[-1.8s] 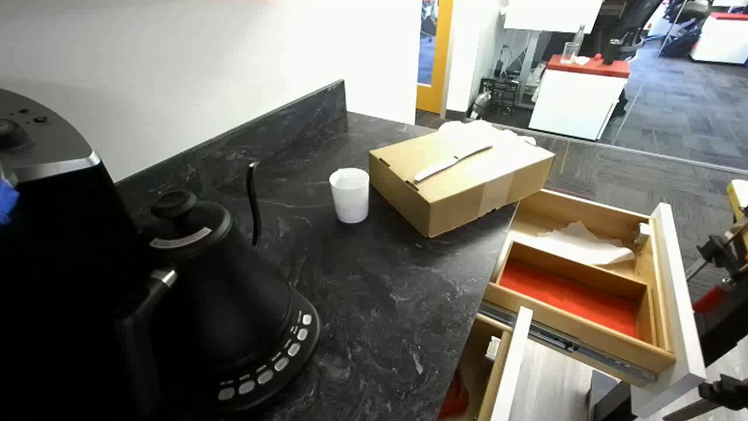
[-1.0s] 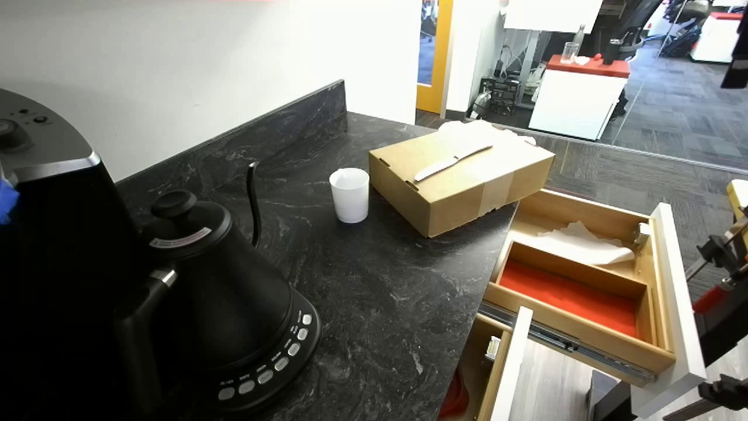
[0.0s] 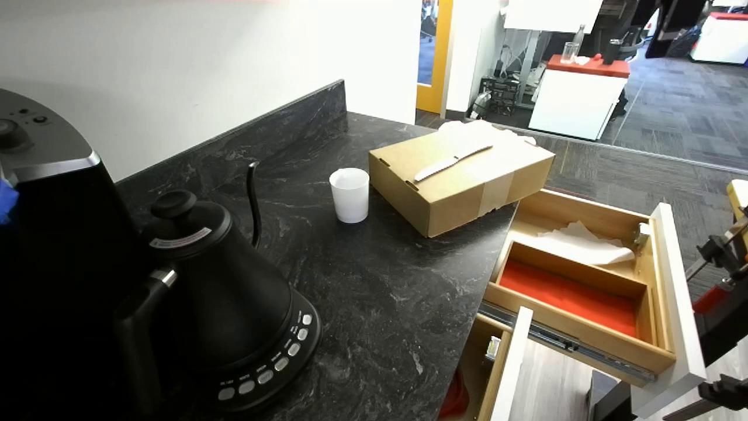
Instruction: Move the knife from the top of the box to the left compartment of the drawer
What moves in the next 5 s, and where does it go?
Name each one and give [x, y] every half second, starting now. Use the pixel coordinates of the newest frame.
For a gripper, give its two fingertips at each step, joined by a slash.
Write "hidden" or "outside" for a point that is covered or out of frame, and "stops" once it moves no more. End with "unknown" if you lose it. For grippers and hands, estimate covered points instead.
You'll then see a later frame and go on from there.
gripper: [636, 26]/[651, 55] [623, 37]/[638, 64] [618, 35]/[633, 62] [605, 17]/[640, 44] [515, 34]/[555, 60] [489, 59]/[528, 80] [481, 85]/[525, 103] [481, 103]/[524, 121] [487, 121]/[530, 138] [486, 121]/[529, 138] [463, 110]/[502, 127]

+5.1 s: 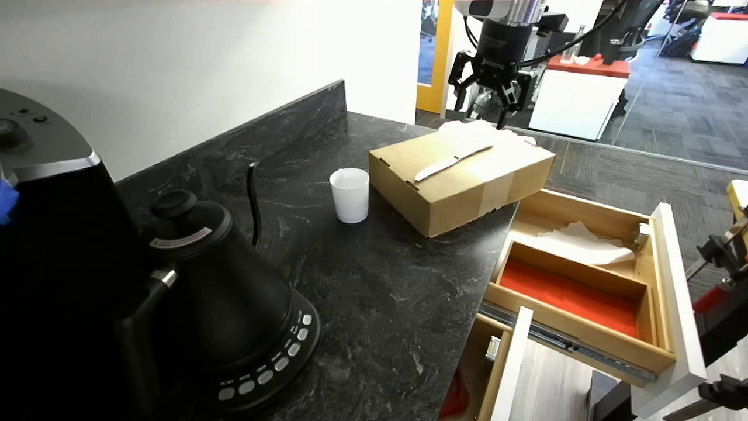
silver table knife: [452, 163] [452, 163] [452, 163] [449, 162] [438, 158] [438, 158] [462, 155] [498, 151] [521, 149] [511, 151] [502, 154]
gripper: [460, 110]/[498, 127] [450, 133]/[487, 149] [449, 145]/[485, 159] [445, 146]/[465, 154] [449, 149]/[454, 151] [449, 149]/[454, 151] [449, 146]/[455, 148] [502, 138]/[509, 140] [541, 148]/[550, 149] [558, 168]/[567, 169] [541, 167]/[549, 168]

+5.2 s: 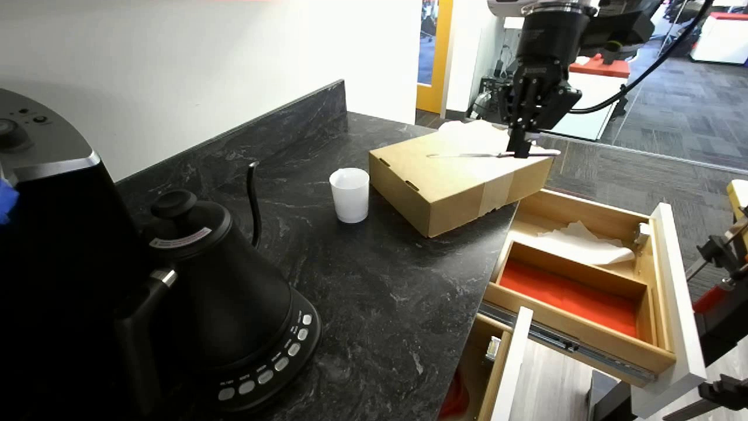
silver table knife: [498, 154] [458, 152] [453, 160] [453, 166] [453, 166] [465, 172] [501, 192] [570, 206] [593, 207] [591, 196] [590, 185]
gripper: [513, 156]/[519, 158] [474, 155]/[476, 158] [468, 165]/[467, 169] [469, 170]/[467, 174] [469, 170]/[467, 173] [475, 176]/[474, 179] [515, 196]/[514, 201] [589, 213]/[587, 218] [605, 213]/[604, 218] [599, 203]/[598, 208] [596, 187]/[596, 192]

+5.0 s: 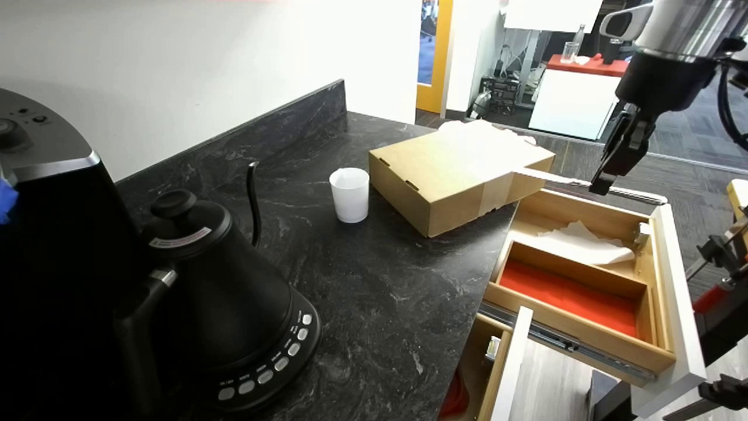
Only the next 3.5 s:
silver table knife: [590, 185] [591, 190] [601, 227] [617, 269] [610, 265] [613, 263] [594, 282] [574, 303]
gripper: [596, 187]/[596, 192] [601, 192]/[601, 195] [614, 230]/[615, 234] [633, 273]/[634, 277] [623, 268]/[622, 272] [627, 266]/[627, 269] [630, 271]/[631, 280] [635, 264]/[637, 288]

